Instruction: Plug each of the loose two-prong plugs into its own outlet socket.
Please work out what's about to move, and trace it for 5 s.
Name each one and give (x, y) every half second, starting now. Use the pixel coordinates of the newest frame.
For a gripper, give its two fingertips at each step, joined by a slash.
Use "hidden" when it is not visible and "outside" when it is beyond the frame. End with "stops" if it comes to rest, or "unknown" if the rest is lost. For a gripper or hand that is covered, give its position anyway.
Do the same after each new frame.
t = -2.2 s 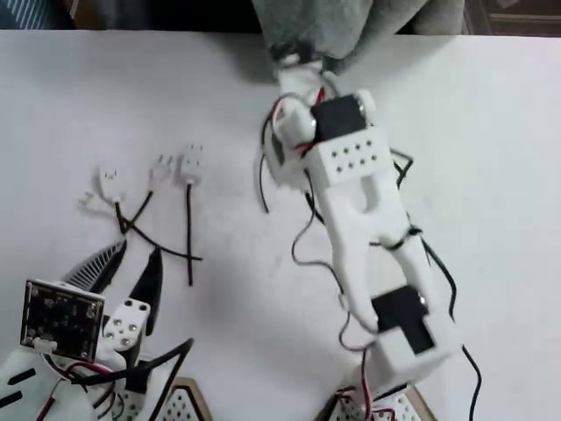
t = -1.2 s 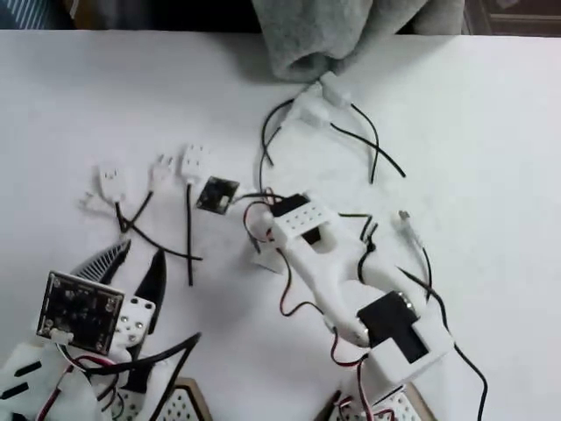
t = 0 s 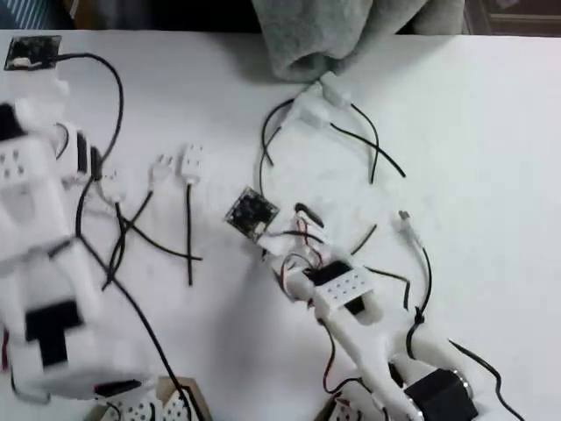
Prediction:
white two-prong plug with black cord: (123, 222) (123, 222) (118, 218) (107, 224) (100, 225) (122, 242) (164, 282) (174, 300) (177, 296) (187, 294) (181, 290)
white outlet socket with black cord: (116, 210) (116, 210) (114, 205) (112, 198) (111, 195) (110, 194) hidden (110, 194) stops
left gripper: (70, 185)/(98, 180) (86, 206)/(116, 201) (92, 201)/(109, 196) (85, 203)/(100, 202) (91, 196)/(107, 196) (123, 214)/(140, 215) (166, 262)/(181, 267) (181, 275)/(196, 281) (188, 268)/(203, 275) (202, 264)/(219, 274) (197, 261)/(214, 271)
right gripper: (265, 239)/(296, 206) (261, 235)/(292, 204) (261, 235)/(292, 204) (261, 235)/(292, 204) (261, 235)/(292, 204) (274, 229)/(309, 201) (294, 219)/(335, 196) stops

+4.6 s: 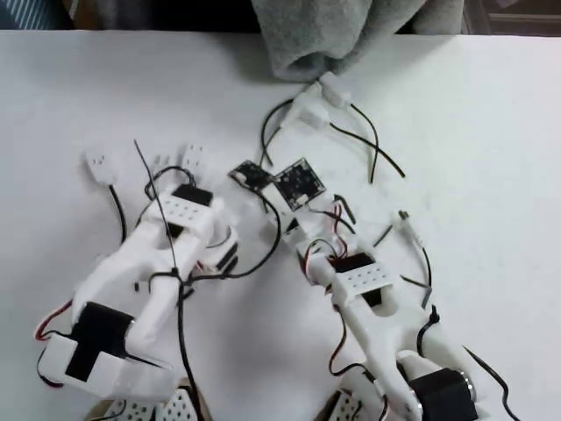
white two-prong plug with black cord: (189, 294) (179, 289) (178, 284) (181, 282) (181, 282) (182, 283) (188, 288) (193, 293) (198, 296) stops
left gripper: (206, 264)/(223, 275) (195, 260)/(211, 270) (191, 256)/(212, 268) (176, 245)/(199, 257) (172, 248)/(196, 261) (179, 259)/(203, 273) (165, 247)/(188, 259) (150, 234)/(174, 245) (136, 225)/(160, 234) (131, 225)/(155, 233) (132, 224)/(155, 232)
right gripper: (294, 219)/(335, 196) (294, 219)/(335, 196) (294, 219)/(335, 196) (293, 220)/(333, 196) (292, 220)/(332, 196) (290, 222)/(330, 197) (278, 230)/(317, 202) (266, 238)/(305, 206) (251, 247)/(287, 212) (238, 265)/(271, 230) (238, 283)/(269, 251)

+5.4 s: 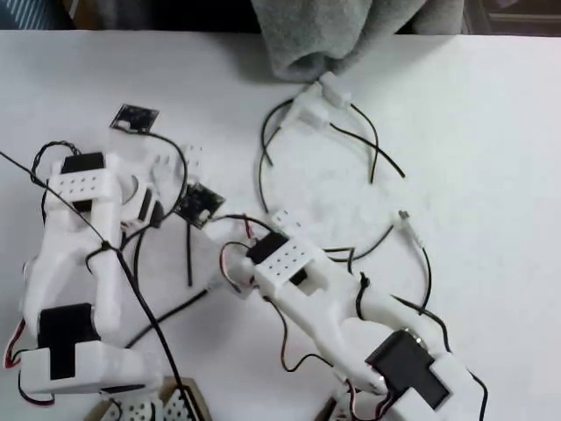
left gripper: (132, 222)/(156, 229) (132, 222)/(156, 229) (132, 222)/(156, 229) (133, 223)/(156, 231) (130, 224)/(154, 233) (122, 225)/(146, 233) (114, 227)/(138, 234) (127, 233)/(152, 242) (170, 249)/(195, 261) (200, 263)/(221, 277) (206, 268)/(222, 281)
right gripper: (233, 284)/(263, 253) (235, 278)/(261, 252) (234, 273)/(252, 256) (234, 273)/(248, 259) (231, 277)/(245, 262) (223, 282)/(239, 265) (218, 286)/(238, 268) (257, 267)/(279, 248) (304, 238)/(335, 220) (309, 239)/(343, 221) (309, 239)/(343, 221)

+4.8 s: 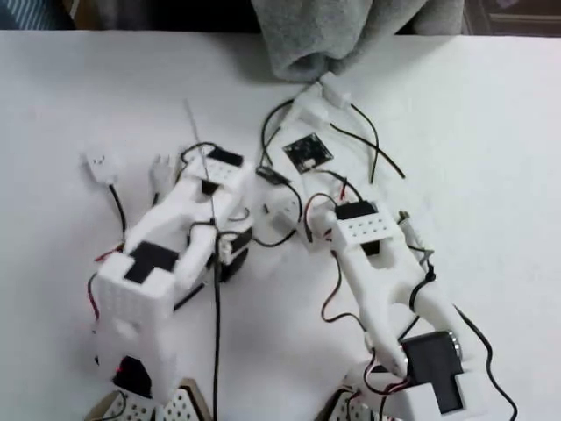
white two-prong plug with black cord: (201, 288) (199, 286) (198, 263) (205, 228) (206, 206) (209, 202) (231, 200) (231, 201) (244, 209) (237, 199) (233, 203)
left gripper: (206, 268)/(223, 282) (206, 266)/(222, 279) (206, 242)/(224, 253) (211, 196)/(233, 204) (205, 173)/(231, 177) (209, 171)/(236, 176) (239, 172)/(262, 189) (240, 174)/(263, 190) (247, 176)/(270, 195) (238, 168)/(261, 176) (238, 169)/(260, 179)
right gripper: (309, 239)/(343, 221) (309, 239)/(343, 221) (309, 239)/(343, 221) (309, 239)/(343, 221) (304, 233)/(339, 213) (267, 183)/(311, 151) (265, 156)/(301, 131) (226, 193)/(262, 148) (242, 158)/(284, 93) (269, 150)/(317, 80) (228, 175)/(268, 96)

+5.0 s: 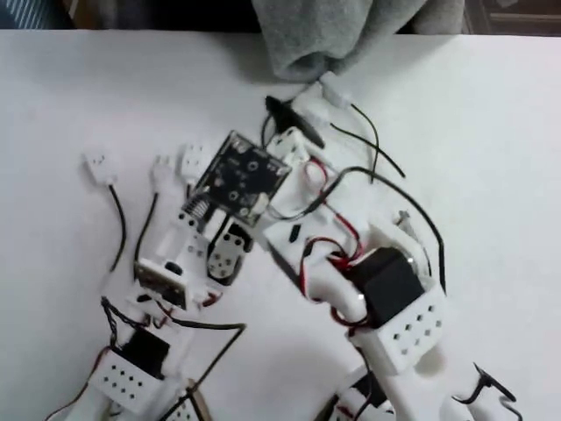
white two-prong plug with black cord: (233, 203) (237, 189) (232, 182) (235, 226) (237, 270) (238, 296) stops
left gripper: (238, 169)/(260, 179) (237, 175)/(256, 184) (230, 172)/(244, 175) (215, 199)/(236, 207) (199, 225)/(229, 239) (198, 241)/(232, 258) (214, 243)/(247, 259) (226, 250)/(254, 263) (238, 259)/(260, 272) (246, 266)/(264, 280) (251, 270)/(268, 287)
right gripper: (228, 175)/(268, 96) (231, 156)/(267, 86) (288, 130)/(339, 68) (296, 163)/(348, 113) (305, 195)/(356, 159) (310, 219)/(360, 191) (309, 226)/(359, 197) stops

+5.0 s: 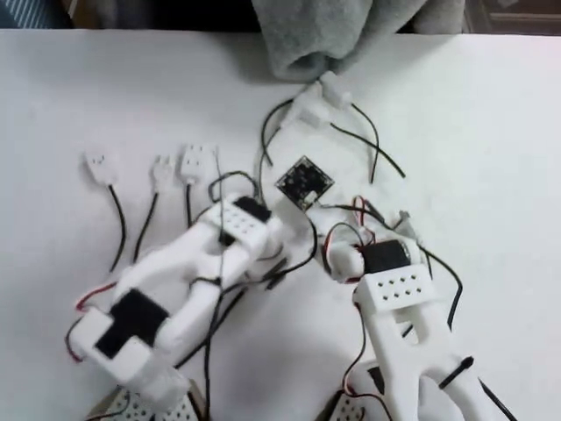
white two-prong plug with black cord: (241, 294) (243, 289) (239, 291) (231, 285) (224, 280) (216, 270) (187, 258) (193, 261) (205, 264) (203, 267) (200, 267)
left gripper: (251, 270)/(268, 287) (251, 269)/(266, 285) (252, 269)/(267, 283) (238, 260)/(254, 272) (232, 257)/(248, 269) (223, 246)/(239, 256) (186, 230)/(204, 237) (207, 237)/(224, 247) (228, 253)/(244, 265) (230, 267)/(247, 280) (231, 264)/(248, 276)
right gripper: (311, 226)/(360, 197) (312, 226)/(361, 197) (311, 226)/(360, 197) (310, 226)/(359, 197) (310, 226)/(359, 197) (310, 226)/(359, 197) (302, 236)/(348, 206) (298, 243)/(342, 211) (284, 256)/(323, 221) stops

